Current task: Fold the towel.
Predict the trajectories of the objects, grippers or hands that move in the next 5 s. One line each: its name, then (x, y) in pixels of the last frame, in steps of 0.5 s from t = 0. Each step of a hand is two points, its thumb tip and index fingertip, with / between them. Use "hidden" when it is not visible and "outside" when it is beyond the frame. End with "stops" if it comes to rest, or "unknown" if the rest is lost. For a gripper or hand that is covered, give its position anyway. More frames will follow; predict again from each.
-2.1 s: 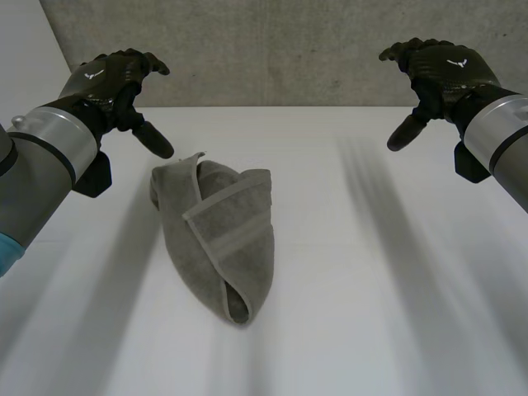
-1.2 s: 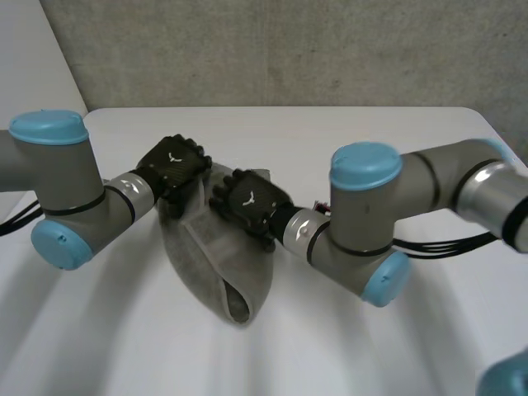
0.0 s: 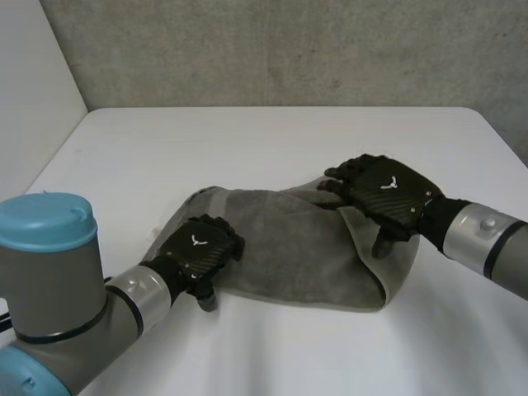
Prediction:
gray towel: (292, 243) (292, 243) (290, 240) (292, 231) (297, 226) (292, 232) (292, 238) (294, 244) (298, 241) (289, 180) (269, 79)
left robot hand: (210, 307)/(238, 256) (217, 306)/(242, 255) (213, 306)/(238, 252) (210, 298)/(232, 248) (201, 285)/(216, 246) (189, 280)/(204, 250) (188, 279)/(202, 255) (190, 279)/(202, 260) (185, 274)/(197, 255) outside outside
right robot hand: (378, 253)/(319, 186) (391, 292)/(338, 254) (382, 266)/(358, 244) (407, 212)/(391, 197) (428, 209)/(415, 196) (421, 260)/(401, 242) (393, 271)/(371, 248) (367, 267)/(346, 243) (410, 256)/(390, 236) outside outside

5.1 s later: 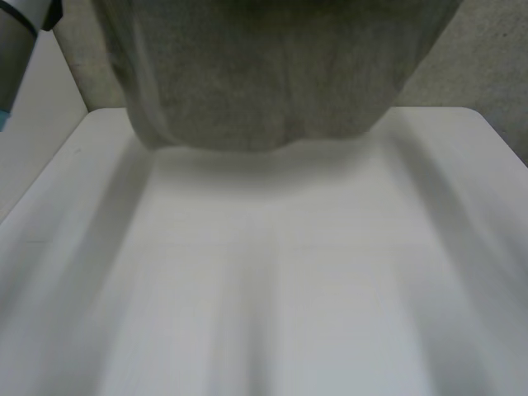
gray towel: (266, 59) (285, 192) (300, 213) (308, 221) (307, 210) (307, 214) stops
left robot hand: outside (165, 231)/(178, 215) (175, 221)/(190, 203) (184, 206)/(198, 188) (190, 195)/(204, 170) (193, 225)/(215, 172) (193, 244)/(220, 173) (190, 247)/(214, 176) (187, 250)/(208, 178) stops
right robot hand: outside (441, 194)/(427, 180) (444, 179)/(429, 167) (441, 171)/(427, 158) (436, 180)/(419, 157) (451, 223)/(421, 177) (468, 246)/(431, 188) (488, 239)/(454, 186) (507, 232)/(477, 184) (479, 247)/(453, 207) (466, 238)/(449, 213)

